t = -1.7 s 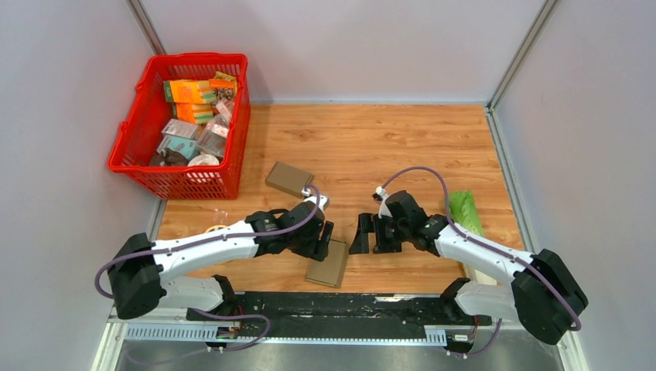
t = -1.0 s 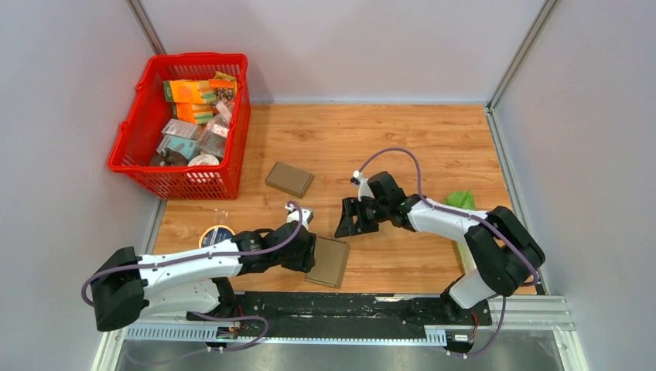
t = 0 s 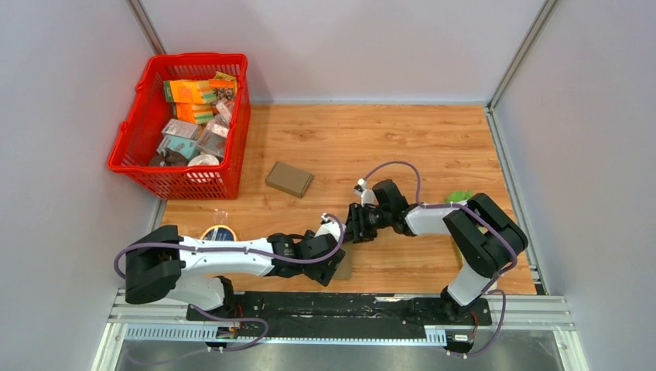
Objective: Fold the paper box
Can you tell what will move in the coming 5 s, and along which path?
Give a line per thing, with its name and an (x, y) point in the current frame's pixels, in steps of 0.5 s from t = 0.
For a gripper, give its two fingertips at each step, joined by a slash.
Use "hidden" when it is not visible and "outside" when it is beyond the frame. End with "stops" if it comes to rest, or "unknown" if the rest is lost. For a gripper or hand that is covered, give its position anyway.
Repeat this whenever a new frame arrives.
brown paper box: (334, 258) (344, 257) (355, 256) (361, 255) (361, 255) hidden (333, 253) stops
robot's left gripper: (312, 260)/(330, 272) (309, 237)/(327, 252) (337, 246)/(346, 270) (352, 251)/(360, 275) (348, 248)/(355, 268) (344, 253)/(347, 260) (331, 253)/(335, 259) stops
robot's right gripper: (336, 241)/(343, 242) (340, 241)/(345, 246) (351, 245)/(357, 251) (358, 245)/(364, 252) (357, 247)/(363, 254) (350, 234)/(374, 254) (357, 233)/(374, 232) (350, 242)/(358, 236) (346, 238)/(351, 234) (349, 243)/(357, 238) (345, 241)/(350, 237)

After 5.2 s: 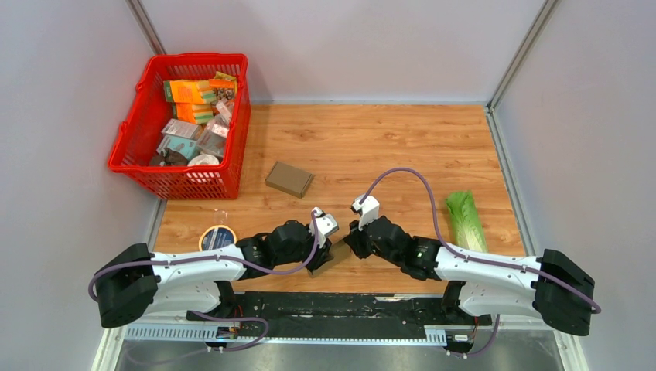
robot's right gripper: (346, 238)/(348, 237) (348, 238)/(348, 238) (354, 240)/(361, 236) (349, 246)/(356, 241) (346, 238)/(351, 234) (348, 235)/(348, 234) (356, 236)/(368, 233) (345, 230)/(356, 231) (345, 234)/(351, 234) (349, 235)/(358, 234) (347, 244)/(354, 239)

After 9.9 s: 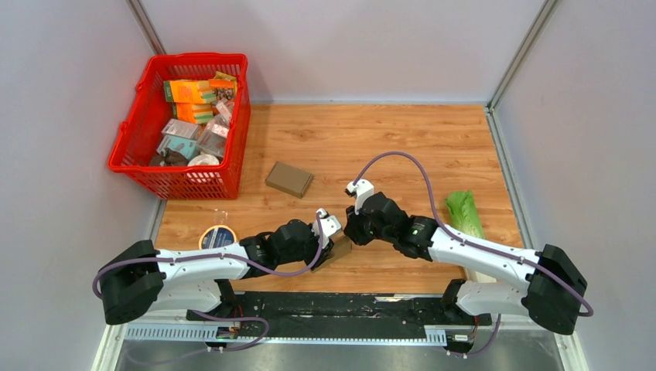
robot's right gripper: (345, 231)/(348, 229) (345, 232)/(347, 231) (352, 233)/(356, 230) (351, 239)/(354, 237) (350, 238)/(353, 236) (350, 237)/(352, 236) (349, 235)/(350, 234) (350, 234)/(350, 234) (351, 236)/(352, 235) (354, 229)/(362, 227) (346, 233)/(350, 233)

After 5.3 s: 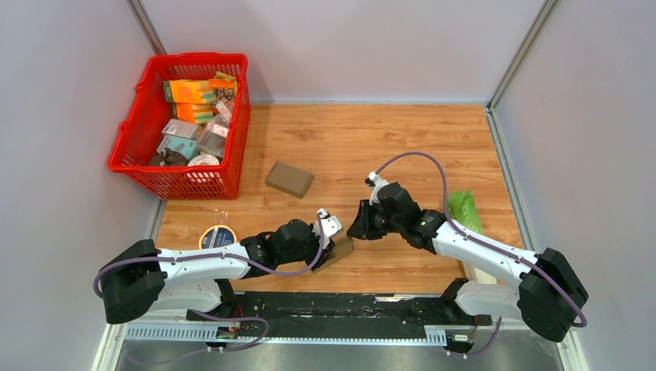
robot's right gripper: (349, 232)/(351, 232) (355, 233)/(362, 230) (352, 237)/(356, 234) (352, 237)/(357, 234) (355, 235)/(355, 235) (355, 235)/(355, 235) (355, 239)/(355, 239) (354, 245)/(364, 239) (360, 231)/(371, 231) (353, 241)/(360, 242) (352, 239)/(357, 239)

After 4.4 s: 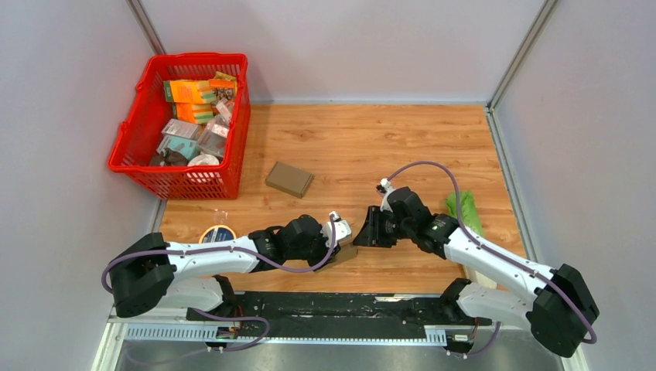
robot's left gripper: (333, 253)/(336, 259) (333, 253)/(336, 259) (333, 253)/(336, 259) (333, 254)/(336, 260) (334, 254)/(336, 259) (333, 252)/(337, 261) (333, 252)/(337, 259) (329, 252)/(335, 263) (326, 247)/(335, 264) (297, 243)/(312, 248) (301, 262)/(312, 257)
robot's right gripper: (354, 242)/(361, 242) (352, 239)/(357, 240) (356, 236)/(360, 236) (357, 238)/(359, 238) (354, 237)/(357, 237) (362, 242)/(370, 240) (358, 229)/(372, 227) (351, 238)/(363, 235) (344, 220)/(368, 215) (355, 239)/(372, 236) (350, 252)/(360, 250)

